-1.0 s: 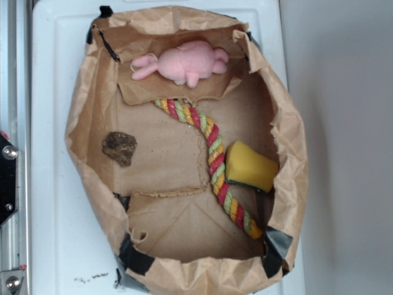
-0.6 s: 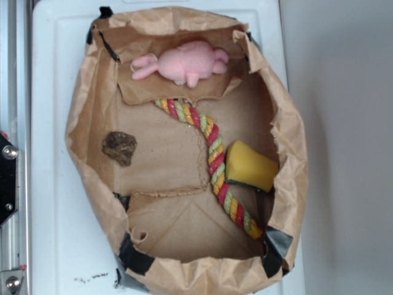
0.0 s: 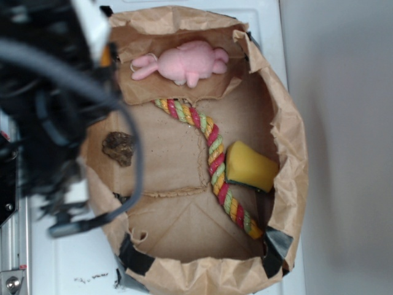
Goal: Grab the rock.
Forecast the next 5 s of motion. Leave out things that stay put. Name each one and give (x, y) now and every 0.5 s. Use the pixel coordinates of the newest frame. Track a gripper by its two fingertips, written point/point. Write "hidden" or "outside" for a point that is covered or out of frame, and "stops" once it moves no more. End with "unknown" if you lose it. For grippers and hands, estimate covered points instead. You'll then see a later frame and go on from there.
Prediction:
black robot gripper: (75, 198)/(69, 126) (133, 183)/(121, 116) (149, 179)/(136, 114) (177, 180)/(165, 122) (177, 179)/(173, 126) (143, 178)/(142, 127) (123, 178)/(123, 127) (121, 180)/(119, 130) (124, 178)/(123, 132) (125, 164)/(124, 136) (123, 163)/(123, 136)

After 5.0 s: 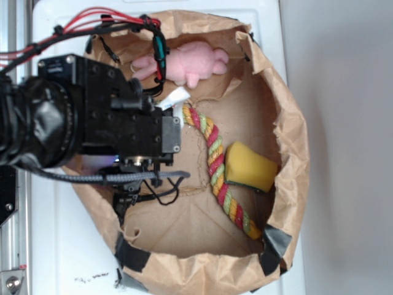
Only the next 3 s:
black robot gripper: (123, 163)/(123, 136) (134, 167)/(132, 140) (151, 178)/(147, 150) (155, 176)/(150, 146) (172, 167)/(165, 135) (187, 156)/(179, 123) (190, 160)/(185, 126)

